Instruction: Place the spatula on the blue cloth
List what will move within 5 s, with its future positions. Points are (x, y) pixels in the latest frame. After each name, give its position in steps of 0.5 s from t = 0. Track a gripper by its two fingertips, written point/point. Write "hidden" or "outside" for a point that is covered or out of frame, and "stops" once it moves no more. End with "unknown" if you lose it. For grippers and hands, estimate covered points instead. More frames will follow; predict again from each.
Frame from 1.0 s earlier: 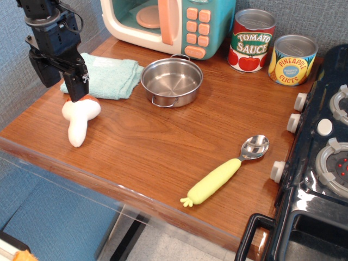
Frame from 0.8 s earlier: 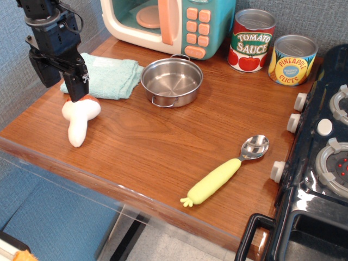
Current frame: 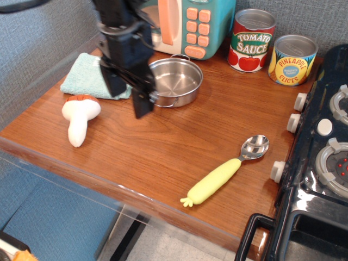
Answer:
spoon with yellow-green handle: (225, 171) (225, 171) (225, 171) (197, 134) (170, 97) (126, 74) (83, 59) (84, 65) (95, 64) (101, 72) (102, 74)
black robot gripper: (117, 95)/(142, 116) (179, 146)/(207, 179) (195, 182)/(221, 216) (169, 149)/(191, 173) (143, 116)/(161, 130) (101, 90)/(118, 98) (61, 72)/(75, 78) (63, 77)/(77, 83) (73, 77)/(86, 84) (78, 73)/(98, 87) (81, 70)/(107, 83)

